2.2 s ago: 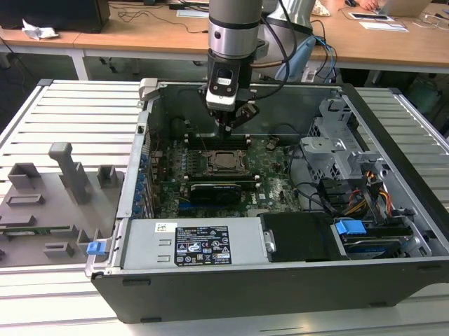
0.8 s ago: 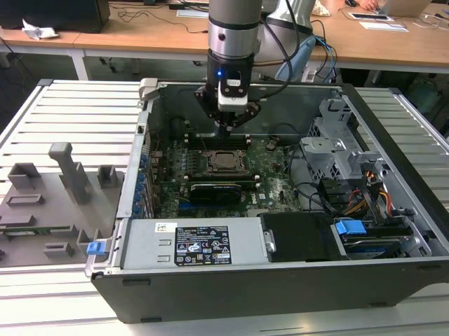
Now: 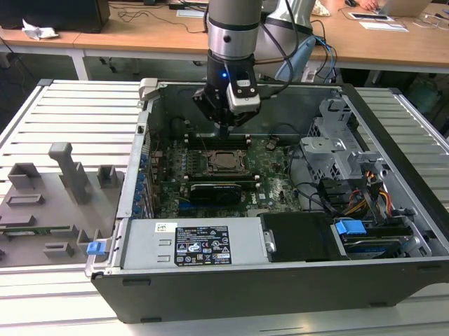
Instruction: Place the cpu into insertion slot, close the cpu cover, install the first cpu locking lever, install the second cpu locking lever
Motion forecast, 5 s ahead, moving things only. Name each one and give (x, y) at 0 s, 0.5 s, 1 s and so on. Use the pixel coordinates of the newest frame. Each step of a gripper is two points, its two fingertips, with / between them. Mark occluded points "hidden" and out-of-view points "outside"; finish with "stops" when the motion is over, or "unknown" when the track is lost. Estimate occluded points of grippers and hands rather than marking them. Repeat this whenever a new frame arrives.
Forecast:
gripper: (224, 140)/(223, 140) (224, 140)/(223, 140) (224, 141)/(224, 141) (224, 141)/(224, 141) (224, 141)/(224, 141) (221, 141)/(221, 141) (210, 142)/(210, 142) (200, 142)/(200, 142) (190, 140)/(190, 140) (190, 136)/(190, 136) (193, 135)/(193, 135)

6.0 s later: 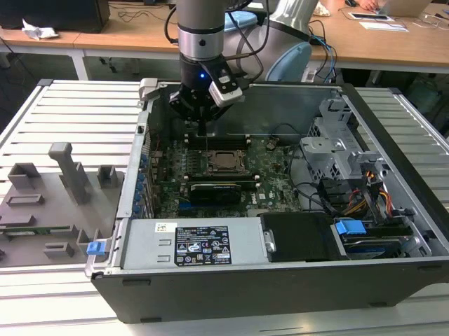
metal cpu locking lever: (207, 141) (211, 142) (216, 143) (220, 144) stops
gripper: (201, 136)/(201, 136) (204, 136)/(204, 136) (206, 137)/(206, 137) (213, 137)/(212, 137) (214, 135)/(214, 135) (216, 136)/(216, 136) (218, 138)/(218, 138) (220, 140)/(220, 140) (222, 141)/(222, 141) (224, 142)/(224, 142) (227, 142)/(227, 142)

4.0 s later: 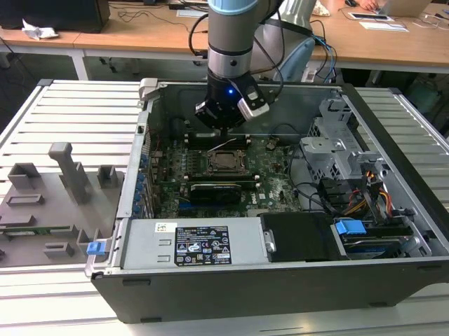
gripper: (222, 141)/(222, 141) (224, 142)/(224, 142) (227, 142)/(227, 142) (229, 143)/(229, 143) (230, 145)/(230, 145) (230, 146)/(230, 146) stops

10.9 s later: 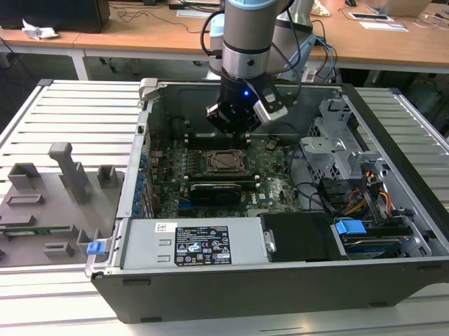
gripper: (235, 146)/(234, 146) (235, 148)/(235, 148) (235, 149)/(235, 149) (235, 150)/(235, 150) (236, 152)/(235, 152) (236, 151)/(236, 152) (236, 155)/(236, 155) (237, 158)/(237, 158) (237, 160)/(237, 160) stops

